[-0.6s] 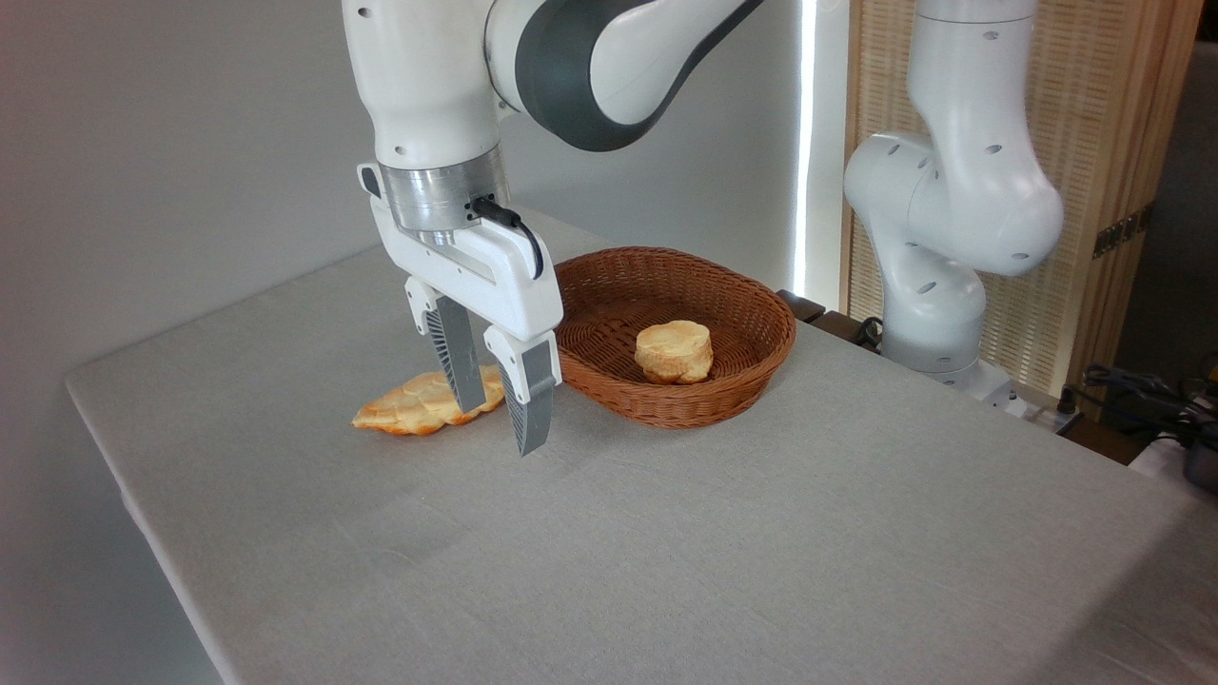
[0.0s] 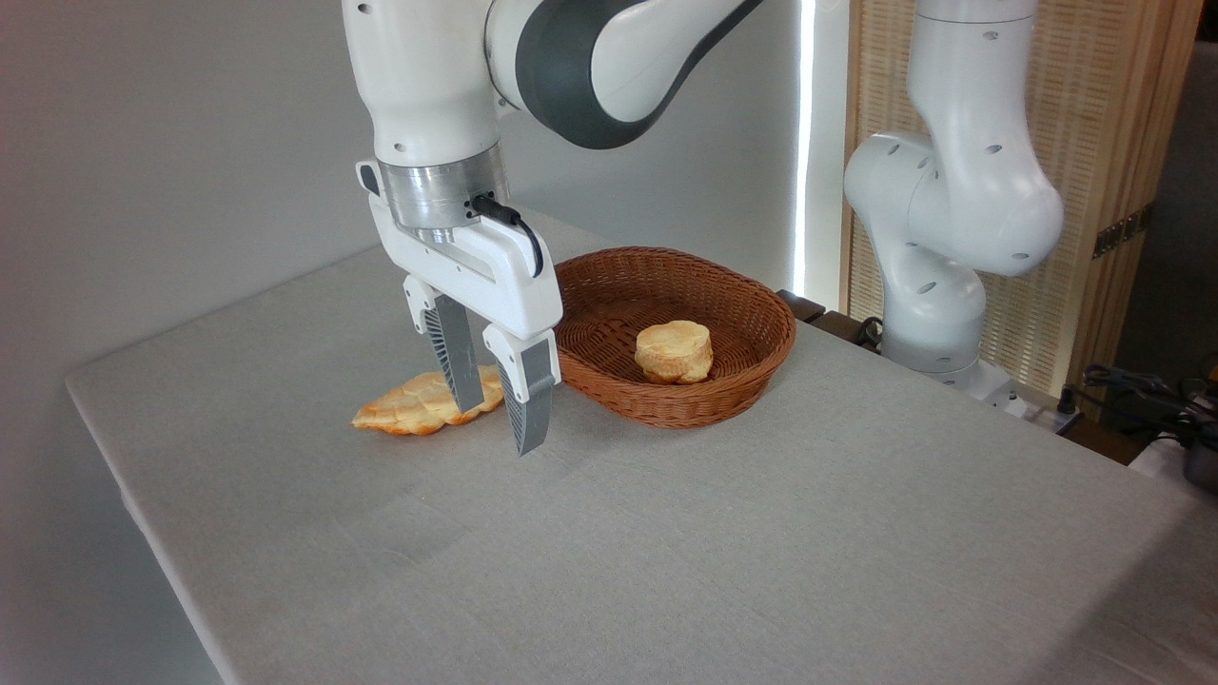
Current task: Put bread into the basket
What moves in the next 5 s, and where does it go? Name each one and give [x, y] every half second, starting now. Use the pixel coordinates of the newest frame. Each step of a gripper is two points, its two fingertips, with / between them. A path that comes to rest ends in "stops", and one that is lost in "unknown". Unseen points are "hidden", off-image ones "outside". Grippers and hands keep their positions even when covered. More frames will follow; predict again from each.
robot gripper: [474, 407]/[531, 451] [473, 407]/[531, 451] [473, 407]/[531, 451] [472, 407]/[531, 451] [457, 391]/[511, 435] [442, 375]/[491, 419] [437, 373]/[479, 415] [439, 380]/[473, 419] [442, 386]/[466, 422] stops

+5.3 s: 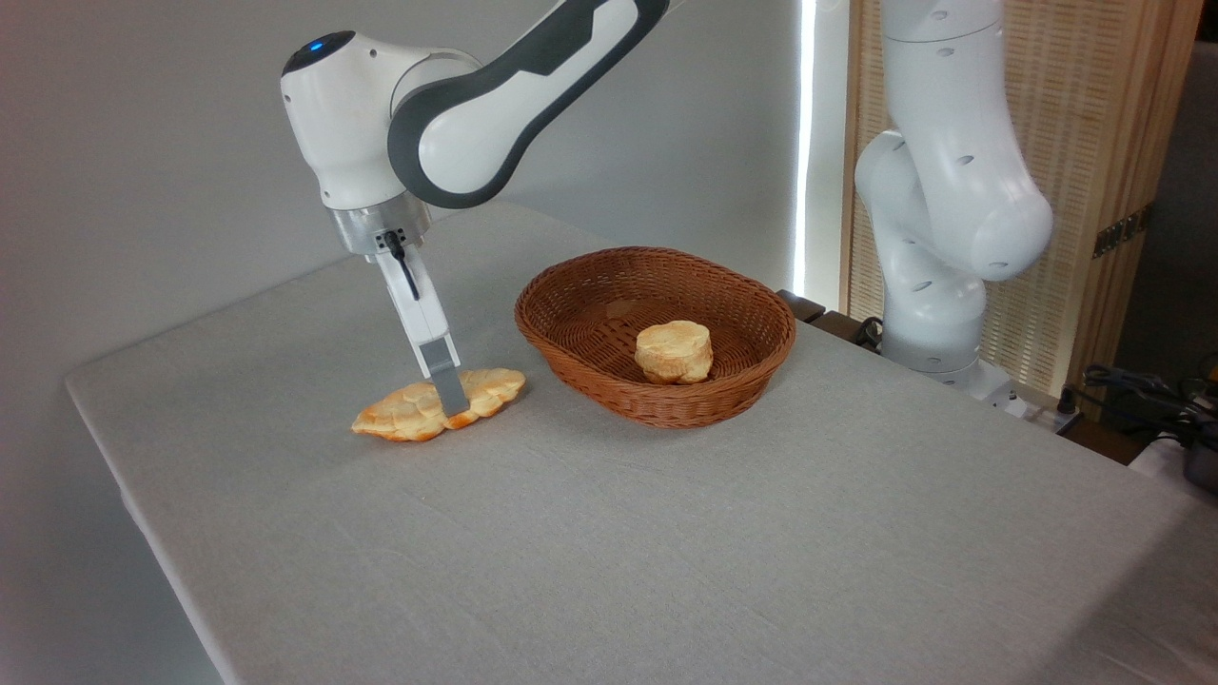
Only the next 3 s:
long golden bread: [436, 405] [452, 340] [517, 289] [597, 259] [603, 279] [608, 300] [613, 316]
robot gripper: [443, 394]/[457, 413] [454, 320]/[476, 340] [512, 267]/[540, 283] [573, 242]/[609, 257] [529, 284]/[572, 307] [485, 326]/[536, 356] [449, 360]/[506, 396]

